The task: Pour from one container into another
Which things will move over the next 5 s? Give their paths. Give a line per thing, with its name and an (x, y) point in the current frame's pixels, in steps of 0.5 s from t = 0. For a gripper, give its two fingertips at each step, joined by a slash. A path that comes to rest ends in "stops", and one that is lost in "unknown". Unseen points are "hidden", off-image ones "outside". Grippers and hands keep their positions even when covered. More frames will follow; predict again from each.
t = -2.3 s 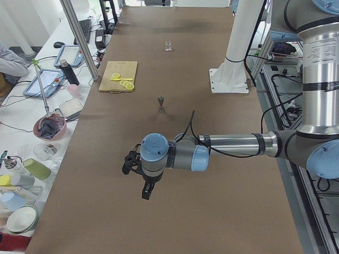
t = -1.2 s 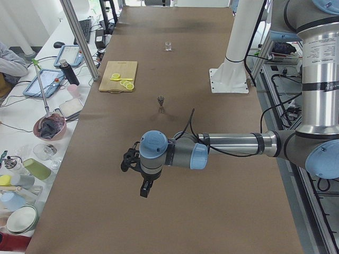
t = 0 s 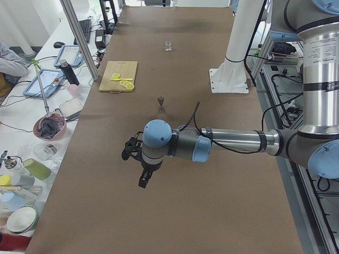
robot's left gripper: (144, 184)/(153, 165) (138, 171)/(150, 155) (137, 148)/(152, 138) (139, 131)/(155, 127) (145, 125)/(159, 121) (151, 121)/(164, 116) (157, 118)/(168, 111) (162, 115)/(171, 108) (170, 113)/(176, 105) (175, 111)/(180, 102) (174, 116)/(176, 106)
robot's right gripper: (165, 9)/(166, 5) (165, 9)/(166, 5) (165, 10)/(166, 5) (165, 11)/(166, 6) (164, 14)/(163, 9) (161, 14)/(160, 10) (163, 16)/(160, 14) (164, 19)/(160, 17) (168, 23)/(163, 22) (173, 29)/(165, 28) (175, 32)/(166, 31)

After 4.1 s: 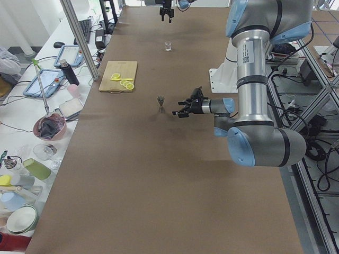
steel double-cone jigger: (161, 104) (161, 104) (161, 104) (161, 104) (161, 104) (161, 104) (161, 104) (161, 104) (160, 104) (160, 104) (157, 95)
robot's left gripper: (173, 112)/(178, 104) (175, 111)/(179, 102) (174, 116)/(176, 106) (173, 113)/(174, 103) (165, 113)/(166, 103) (162, 112)/(162, 102) (159, 111)/(159, 102) (158, 111)/(158, 102) (157, 110)/(157, 102) (156, 107)/(156, 105) (152, 101)/(152, 99)
robot's right gripper: (170, 25)/(164, 24) (174, 30)/(165, 28) (176, 33)/(167, 32) (178, 35)/(169, 33) (178, 35)/(169, 33) (181, 38)/(171, 37) (176, 41)/(167, 39) (172, 43)/(163, 42) (173, 45)/(163, 43) (174, 46)/(164, 45) (173, 47)/(163, 46)

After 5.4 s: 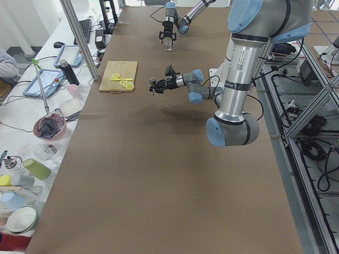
steel double-cone jigger: (154, 87) (154, 79) (155, 71) (160, 66) (166, 64) (165, 61) (164, 58) (162, 56) (161, 56) (158, 56) (155, 56)
small clear glass cup: (168, 46) (168, 46) (168, 46) (168, 46) (166, 45) (162, 41) (158, 37) (156, 33) (155, 31) (154, 31) (152, 31)
robot's left gripper: (150, 90)/(150, 89) (150, 81)/(151, 79) (150, 72)/(151, 71) (155, 70)/(156, 68) (163, 65)/(165, 64) (163, 62)/(164, 61) (158, 62)/(160, 61) (158, 59)/(159, 58) (157, 59)/(158, 58) (151, 58)/(153, 57) (150, 58)/(152, 57)
robot's right gripper: (172, 48)/(163, 47) (171, 48)/(163, 48) (171, 49)/(164, 49) (170, 50)/(165, 49) (169, 49)/(164, 48) (166, 46)/(161, 45) (161, 41)/(155, 40) (159, 36)/(154, 36) (158, 35)/(152, 35) (154, 34)/(147, 34) (154, 33)/(147, 32)

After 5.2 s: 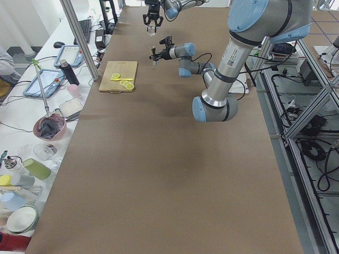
small clear glass cup: (151, 31) (151, 34) (152, 36) (153, 38) (154, 39) (154, 40) (152, 40) (149, 40) stops
robot's right gripper: (155, 35)/(148, 34) (155, 38)/(148, 37) (155, 39)/(149, 39) (156, 40)/(150, 39) (157, 43)/(150, 42) (157, 44)/(150, 43) (155, 44)/(148, 43) (151, 44)/(145, 43) stops

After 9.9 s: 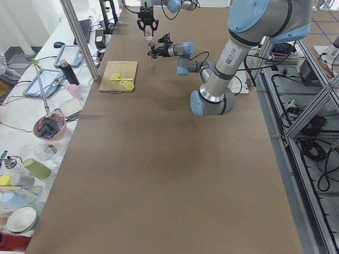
steel double-cone jigger: (153, 52) (153, 52) (153, 52) (153, 52) (153, 52) (153, 52) (154, 53) (155, 56) (156, 60) (149, 76) (142, 92)
small clear glass cup: (149, 35) (150, 33) (151, 34) (151, 34) (152, 34) (154, 31) (153, 25) (156, 24) (158, 23) (160, 26) (161, 29)
robot's left gripper: (148, 54)/(150, 53) (148, 55)/(150, 53) (149, 55)/(150, 54) (149, 55)/(150, 54) (149, 55)/(150, 54) (149, 55)/(150, 54) (149, 55)/(151, 54) (150, 59)/(152, 58) (152, 63)/(153, 61) (143, 75)/(145, 73) (132, 92)/(134, 90)
robot's right gripper: (153, 38)/(146, 38) (153, 37)/(147, 37) (155, 40)/(149, 40) (156, 40)/(150, 40) (156, 38)/(149, 39) (157, 35)/(151, 35) (157, 29)/(151, 29) (159, 27)/(152, 27) (161, 27)/(155, 28) (166, 29)/(160, 29) (167, 32)/(162, 32)

